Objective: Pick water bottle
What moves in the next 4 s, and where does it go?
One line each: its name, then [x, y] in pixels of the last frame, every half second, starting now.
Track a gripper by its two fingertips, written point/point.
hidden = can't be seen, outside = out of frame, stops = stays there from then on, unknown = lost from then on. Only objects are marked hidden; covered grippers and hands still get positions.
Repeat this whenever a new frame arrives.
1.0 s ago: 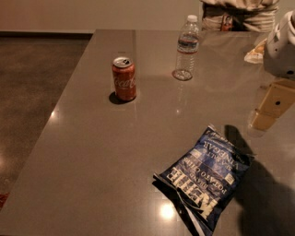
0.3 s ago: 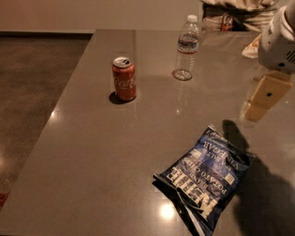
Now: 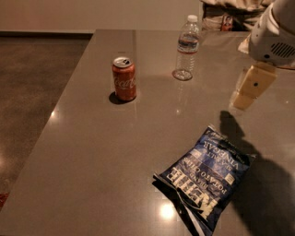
clear plastic water bottle: [187, 49] [187, 49] [187, 49] [187, 49] [187, 49] [187, 49] [185, 49] [185, 45] [184, 36]
robot gripper: [235, 112]/[240, 48] [217, 91]/[239, 40] [200, 72]/[233, 33] [187, 59]/[223, 28] [178, 54]/[214, 27] [169, 49]/[206, 27] [171, 44]/[190, 32] [174, 37]/[189, 28] [173, 26]/[188, 18]

